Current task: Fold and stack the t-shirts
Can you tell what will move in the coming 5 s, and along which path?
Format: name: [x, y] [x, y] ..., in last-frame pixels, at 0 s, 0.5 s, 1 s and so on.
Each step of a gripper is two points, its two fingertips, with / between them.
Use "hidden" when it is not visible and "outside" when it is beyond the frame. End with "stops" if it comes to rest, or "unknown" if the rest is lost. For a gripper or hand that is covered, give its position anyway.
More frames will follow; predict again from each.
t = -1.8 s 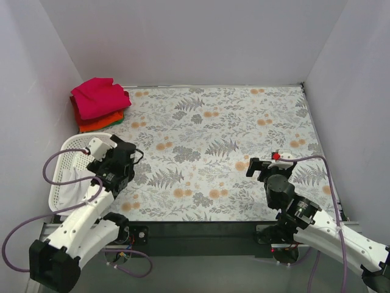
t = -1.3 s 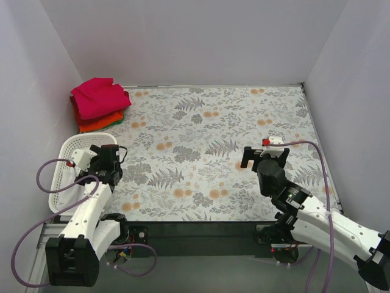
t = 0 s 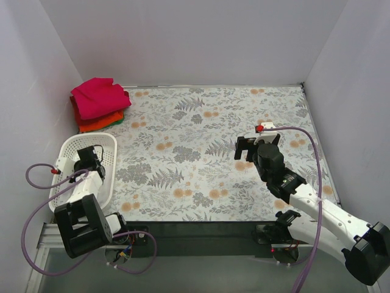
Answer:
white t-shirt: [79, 188] [117, 172] [155, 155] [187, 145] [193, 162] [198, 171] [200, 171] [202, 169] [205, 166] [210, 163] [217, 164]
robot's left gripper: [83, 182]/[84, 179] [90, 154]/[91, 152] [125, 76]/[127, 76] [175, 110]/[186, 109] [157, 154]/[173, 149] [155, 180]/[171, 174] [157, 181]/[173, 175] [166, 181]/[181, 176] [182, 177]/[184, 176] [177, 152]/[179, 152] [162, 141]/[172, 138]
robot's right gripper: [236, 143]/[261, 141] [237, 143]/[261, 141] [241, 140]/[266, 140] [246, 142]/[270, 142] [215, 171]/[232, 163] [187, 180]/[202, 169] [177, 181]/[191, 170] [190, 167]/[191, 166] [214, 158]/[216, 157] [245, 143]/[247, 143] [253, 140]/[256, 140]

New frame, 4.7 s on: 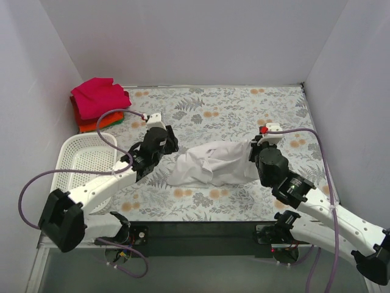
white t-shirt: [216, 164] [218, 164] [219, 164] [219, 164] [217, 161] [217, 127] [217, 141] [216, 155] [215, 154] stops
robot's left gripper: [167, 141]/[176, 140] [186, 150]/[197, 150] [203, 181]/[214, 183] [202, 190]/[209, 192] [194, 185]/[196, 185] [154, 111]/[157, 111] [137, 98]/[139, 98] [159, 119]/[161, 118] [166, 125]/[168, 125] [153, 129]/[155, 128] [151, 132]/[153, 132]
robot's right gripper: [253, 139]/[255, 139] [251, 141]/[253, 141] [249, 144]/[251, 144] [249, 144]/[251, 144] [251, 143]/[253, 143] [263, 103]/[265, 103] [285, 104]/[288, 103] [264, 133]/[277, 133] [206, 155]/[221, 148] [170, 165]/[179, 158] [169, 168]/[177, 161]

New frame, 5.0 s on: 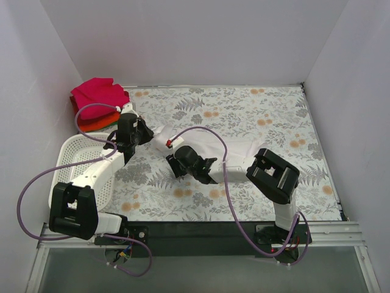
white t-shirt: [213, 153] [213, 153] [219, 154] [230, 162] [232, 162] [232, 162] [232, 162] [232, 164] [232, 166] [210, 150] [208, 136]
robot's left gripper: [151, 133]/[153, 132] [152, 136]/[153, 135] [190, 167]/[192, 167] [220, 191]/[229, 193] [181, 159]/[192, 157] [171, 160]/[182, 156] [178, 145]/[189, 141] [180, 141]/[188, 138] [182, 143]/[184, 142] [159, 113]/[161, 112] [145, 102]/[148, 101]
robot's right gripper: [172, 167]/[180, 162] [181, 166]/[182, 165] [226, 160]/[227, 160] [254, 153]/[265, 152] [219, 172]/[231, 166] [207, 185]/[218, 177] [223, 187]/[225, 186] [235, 192]/[237, 192] [237, 190]/[239, 190] [238, 155]/[240, 154] [260, 115]/[262, 114]

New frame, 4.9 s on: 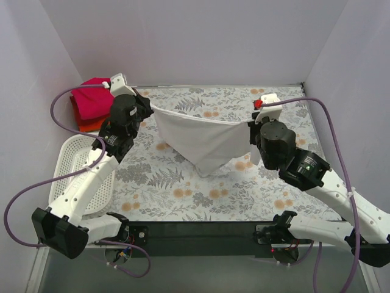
white t-shirt: [205, 139] [218, 126] [217, 133] [220, 132] [227, 119] [235, 106] [232, 119] [223, 150] [217, 163] stops
robot's left gripper: [146, 99]/[148, 99] [140, 93]/[142, 92] [132, 83]/[134, 82] [135, 90]/[137, 90] [163, 88]/[165, 88] [150, 58]/[152, 58] [133, 83]/[135, 83] [153, 85]/[155, 84] [149, 116]/[157, 114] [170, 115]/[180, 113] [194, 138]/[203, 138]
robot's right gripper: [253, 120]/[256, 119] [276, 100]/[279, 99] [290, 96]/[293, 96] [294, 99]/[297, 98] [265, 91]/[268, 90] [291, 54]/[294, 53] [311, 87]/[314, 85] [261, 82]/[263, 82] [238, 104]/[252, 99] [241, 114]/[257, 110] [248, 123]/[260, 122]

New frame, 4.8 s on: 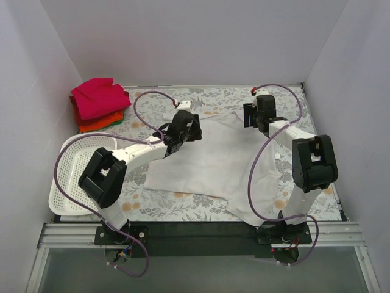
white t-shirt: [217, 161] [217, 161] [217, 161] [217, 160] [219, 158] [218, 158] [218, 158] [218, 158] [218, 158] [212, 152] [205, 145]
robot's left gripper: [191, 132]/[201, 131] [199, 152]/[207, 152] [198, 154]/[206, 154] [197, 155]/[205, 155] [196, 156]/[205, 155] [192, 146]/[201, 146] [172, 122]/[180, 120] [167, 126]/[175, 123] [167, 131]/[174, 128] [161, 126]/[168, 122] [150, 121]/[156, 117]
robot's right gripper: [246, 121]/[260, 119] [250, 127]/[259, 127] [252, 124]/[256, 124] [252, 123]/[253, 123] [264, 87]/[269, 87] [259, 105]/[274, 106] [229, 140]/[243, 138] [222, 157]/[237, 154] [237, 157]/[253, 156] [236, 146]/[252, 146] [224, 134]/[237, 133]

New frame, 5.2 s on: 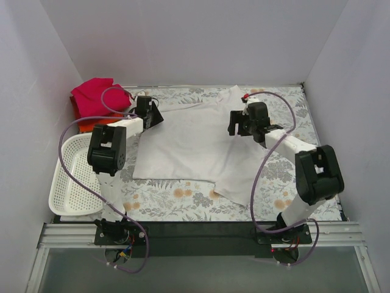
robot's left gripper: [155, 122]/[162, 119] [191, 121]/[199, 120] [193, 130]/[202, 129] [164, 129]/[172, 127] [145, 119]/[152, 115] [145, 120]/[152, 116] [149, 119]/[153, 117] [147, 100]/[149, 99] [141, 106]/[148, 103] [169, 110]/[177, 108] [167, 138]/[175, 136]
robot's right gripper: [229, 128]/[244, 127] [251, 127]/[263, 128] [250, 123]/[260, 124] [248, 122]/[257, 123] [247, 124]/[256, 126] [247, 124]/[255, 126] [247, 126]/[255, 127] [246, 127]/[255, 128] [246, 126]/[255, 128] [252, 120]/[263, 122] [253, 123]/[264, 126]

